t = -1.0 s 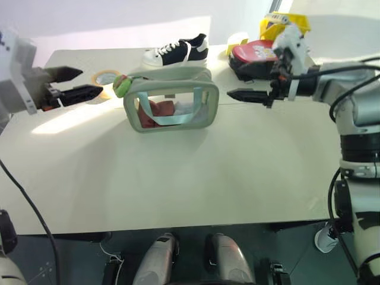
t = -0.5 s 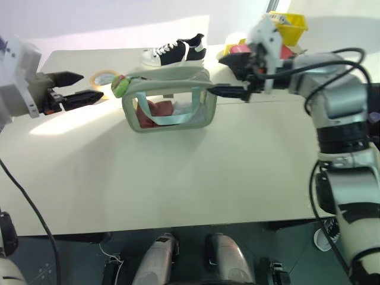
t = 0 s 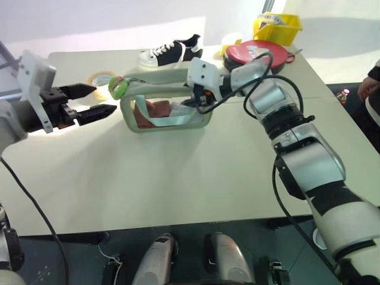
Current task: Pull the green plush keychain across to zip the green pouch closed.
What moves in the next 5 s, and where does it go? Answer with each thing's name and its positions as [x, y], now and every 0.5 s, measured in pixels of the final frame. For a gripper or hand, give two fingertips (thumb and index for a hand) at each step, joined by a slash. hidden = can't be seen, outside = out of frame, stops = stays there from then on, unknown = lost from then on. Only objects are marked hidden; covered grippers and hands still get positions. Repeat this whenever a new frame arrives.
green pouch with clear window: [167, 100] [167, 105] [170, 118] stops
green plush keychain: [118, 87] [115, 88] [119, 107] [122, 107] [123, 107] [123, 106] [137, 99] [154, 91] stops
left gripper: [118, 107]/[97, 88] [112, 104]/[90, 86] [116, 106]/[94, 87] [102, 105]/[81, 92] [122, 105]/[104, 97] [123, 103]/[121, 100] [136, 97]/[127, 89] [153, 90]/[134, 77] [143, 103]/[134, 96] [135, 113]/[133, 111] [134, 112]/[132, 110]
right gripper: [180, 103]/[183, 86] [183, 95]/[188, 87] [179, 119]/[184, 100] [202, 119]/[204, 106] [201, 113]/[205, 107] [199, 114]/[204, 107] [199, 113]/[203, 107] [198, 112]/[202, 106] [199, 112]/[203, 106] [198, 113]/[202, 106] [196, 103]/[201, 81]
human hand: [369, 93]/[362, 100] [369, 95]/[361, 104] [379, 109]/[376, 112] [378, 105]/[375, 111] [369, 93]/[363, 100] [374, 102]/[368, 108] [375, 101]/[371, 107] [375, 99]/[370, 104] [376, 102]/[372, 108] [378, 106]/[375, 112] [379, 103]/[375, 109]

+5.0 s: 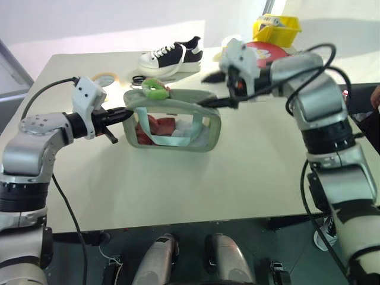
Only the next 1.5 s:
green plush keychain: [155, 89] [182, 82] [215, 74] [243, 81]
right gripper: [196, 103]/[201, 81] [200, 86]/[205, 68] [220, 79]/[224, 69] [242, 85]/[245, 80]

